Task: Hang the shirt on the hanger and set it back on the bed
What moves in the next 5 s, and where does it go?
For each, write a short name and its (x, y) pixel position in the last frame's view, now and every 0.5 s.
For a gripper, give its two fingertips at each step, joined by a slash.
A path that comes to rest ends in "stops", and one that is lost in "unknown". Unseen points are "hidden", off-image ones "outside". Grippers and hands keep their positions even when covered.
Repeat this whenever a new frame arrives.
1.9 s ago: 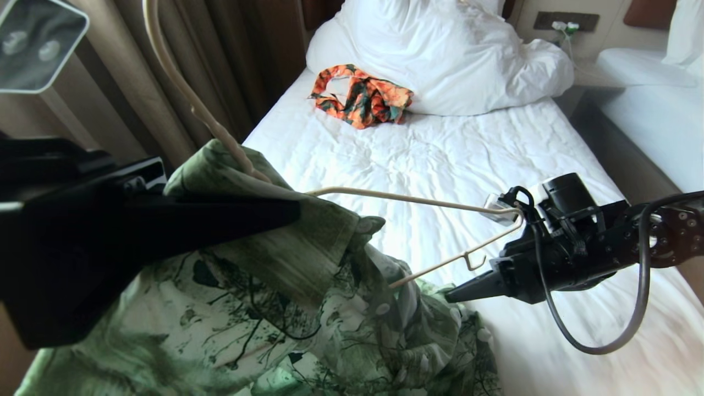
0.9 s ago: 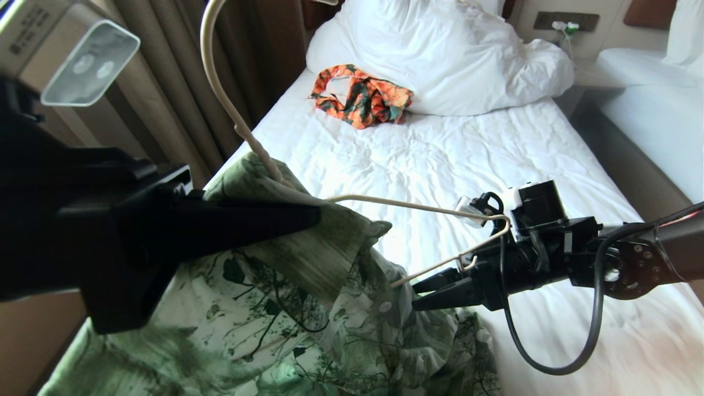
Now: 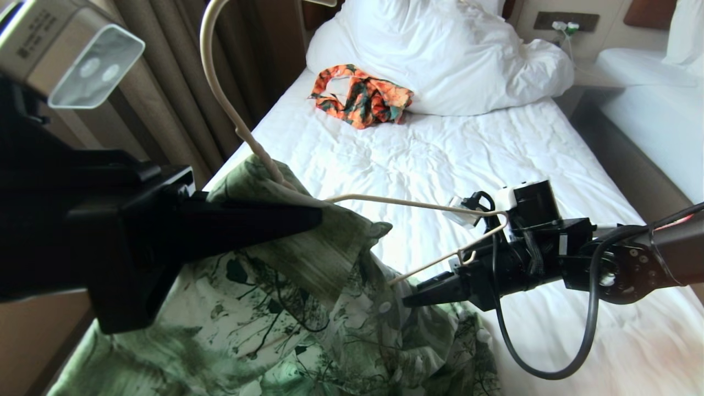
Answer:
green patterned shirt: (280, 310) (284, 312) (287, 312) (290, 315) (290, 318) (290, 318) (297, 312) (320, 300) (355, 286) (382, 275) (405, 270)
beige wire hanger: (297, 210) (301, 213) (303, 215) (302, 221) (294, 228) (283, 231) (282, 227) (299, 220) (326, 212) (352, 190) (380, 163)
robot's left gripper: (314, 212)/(316, 216) (315, 212)/(318, 215) (318, 218)/(321, 221) (316, 223)/(318, 226) (305, 233)/(307, 236) (293, 232)/(296, 235) (293, 235)/(296, 238) (312, 218)/(315, 221) (333, 216)/(336, 218) (367, 196)/(370, 197) (387, 168)/(390, 168)
robot's right gripper: (394, 305)/(394, 298) (421, 292)/(421, 292) (437, 276)/(437, 275) (451, 263)/(451, 263) (460, 246)/(460, 247) (470, 221)/(470, 221) (483, 206)/(483, 206) (498, 168)/(498, 168) (488, 130)/(488, 130) (461, 111)/(460, 111) (415, 179)/(415, 180)

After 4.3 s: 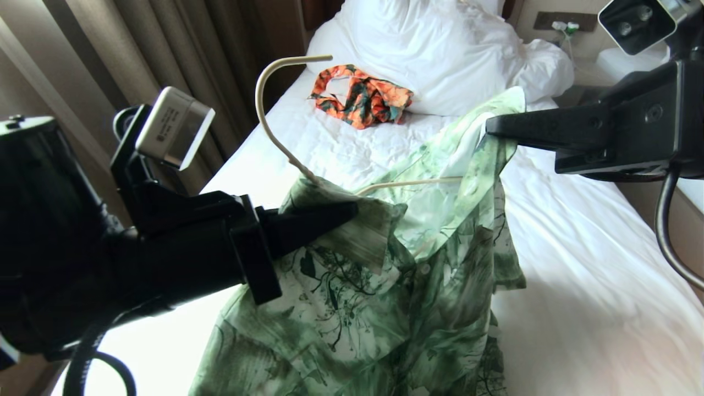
green patterned shirt: (372, 277) (394, 272) (401, 262) (397, 249) (394, 239) (393, 241) (391, 247) (391, 247) (391, 251) (392, 258) (387, 265)
beige wire hanger: (339, 202) (367, 175) (384, 147) (383, 120) (376, 99) (376, 100) (379, 109) (380, 107) (381, 114) (384, 124) (382, 138)
robot's left gripper: (350, 207)/(353, 209) (379, 181)/(382, 181) (393, 156)/(397, 156) (391, 118)/(395, 117) (383, 94)/(387, 93) (381, 84)/(385, 83) (387, 103)/(391, 102) (386, 105)/(390, 104) (391, 111)/(395, 110) (396, 126)/(400, 126) (392, 139)/(396, 138)
robot's right gripper: (478, 116)/(477, 117) (430, 141)/(430, 142) (398, 214)/(397, 214) (386, 244)/(385, 244) (442, 267)/(410, 257) outside/(565, 252) outside/(597, 122) outside (469, 17)/(470, 18) (503, 35)/(503, 35) (494, 81)/(496, 76)

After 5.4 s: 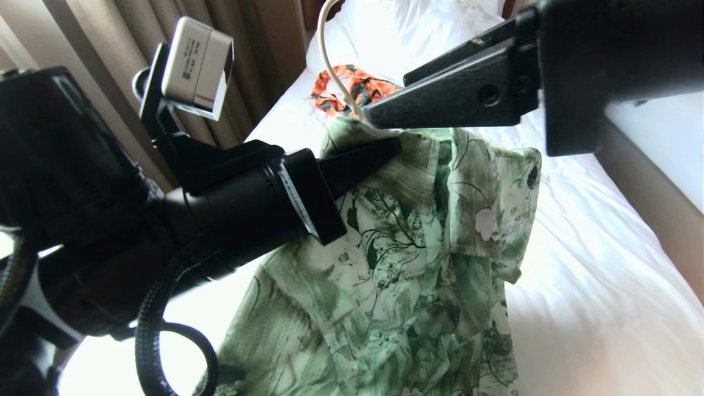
green patterned shirt: (385, 271) (385, 271) (383, 270) (381, 270) (376, 270) (357, 273) (381, 260) (396, 247) (426, 227) (443, 207) (441, 185)
beige wire hanger: (381, 145) (379, 145) (375, 146) (372, 147) (367, 148) (365, 161) (385, 152) (417, 138) (457, 111) (487, 82) (495, 58)
robot's left gripper: (391, 147)/(395, 146) (388, 143)/(392, 143) (388, 143)/(392, 143) (375, 149)/(378, 149) (360, 160)/(387, 164) (305, 157)/(344, 170) (248, 120)/(282, 111) (215, 116)/(215, 116) (156, 108)/(157, 108) (125, 119)/(125, 119) (100, 121)/(100, 121)
robot's right gripper: (349, 90)/(395, 60) (255, 113)/(342, 65) (285, 82)/(288, 81) (276, 72)/(278, 71) (279, 61)/(280, 60) (296, 50)/(298, 49) (327, 24)/(329, 24) outside outside outside outside

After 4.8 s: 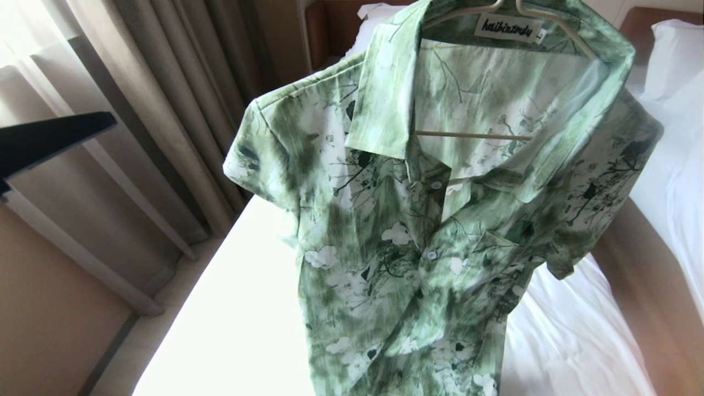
green patterned shirt: (438, 192) (446, 175) (447, 160) (448, 151) (450, 142) (451, 134) (451, 138) (445, 146) (439, 160) (439, 168) (440, 168)
beige wire hanger: (493, 61) (497, 54) (497, 38) (499, 29) (500, 20) (501, 11) (498, 16) (484, 33) (459, 62) (447, 75) (445, 74)
robot's left gripper: (113, 124)/(114, 124) (84, 121)/(85, 120) (78, 129)/(79, 129) (68, 135)/(68, 135) (60, 143)/(60, 143) (59, 145)/(59, 145) (61, 139)/(61, 139) (116, 124)/(117, 124) (241, 151)/(245, 150) (310, 153)/(349, 151) (327, 147)/(381, 150)

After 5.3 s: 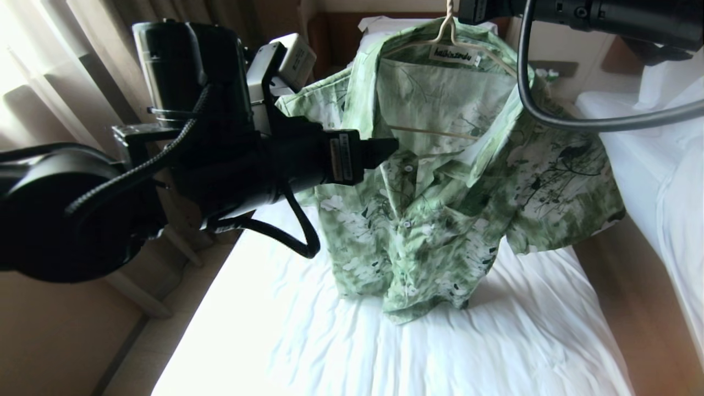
green patterned shirt: (440, 167) (440, 174) (437, 178) (421, 177) (394, 181) (392, 189) (395, 199) (401, 210) (396, 216) (384, 218) (396, 225)
beige wire hanger: (443, 73) (438, 86) (438, 91) (439, 91) (425, 93) (422, 103) (419, 113) (419, 123) (416, 126) (410, 127) (416, 140)
robot's left gripper: (337, 142)/(395, 146) (352, 141)/(411, 146) (372, 147)/(378, 148) (327, 130)/(329, 130) (281, 129)/(283, 129) (254, 142)/(256, 142) (263, 158)/(265, 157) (298, 183)/(300, 183) (289, 191)/(291, 191) (275, 191)/(277, 191) (307, 215)/(309, 215)
robot's right gripper: outside outside outside outside outside (454, 23)/(455, 22) (440, 43)/(441, 42) (429, 60)/(430, 60) (434, 63)/(435, 63) (436, 67)/(437, 67) (431, 79)/(432, 79)

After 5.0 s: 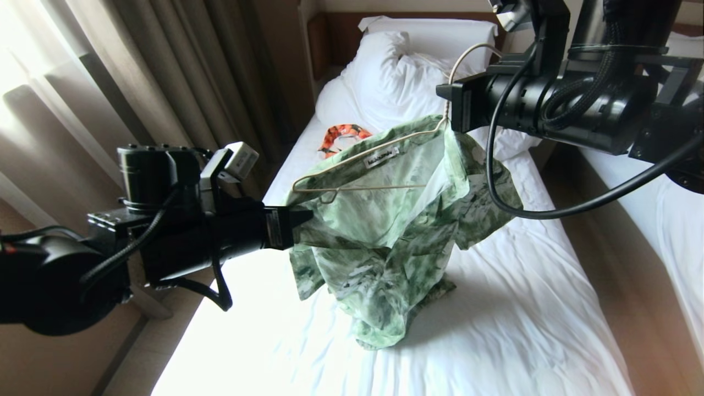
green patterned shirt: (396, 225) (427, 249) (431, 279) (431, 295) stops
beige wire hanger: (416, 140) (408, 155) (401, 182) (422, 231) (457, 284) (457, 294) (453, 290) stops
robot's left gripper: (307, 215)/(309, 215) (296, 232)/(321, 234) (272, 238)/(279, 238) (247, 252)/(248, 252) (237, 260)/(238, 260) (234, 265)/(235, 265) (235, 264)/(236, 264) (239, 256)/(240, 256) (232, 258)/(233, 258) (215, 256)/(216, 256) (190, 253)/(191, 253)
robot's right gripper: (431, 79)/(432, 79) (416, 96)/(417, 96) (398, 123)/(399, 123) (415, 198)/(416, 198) (452, 239)/(452, 239) (451, 255)/(452, 255) (446, 259)/(447, 258) (446, 255)/(451, 253) (447, 263)/(469, 255) (471, 253)/(471, 253) (510, 219)/(511, 219)

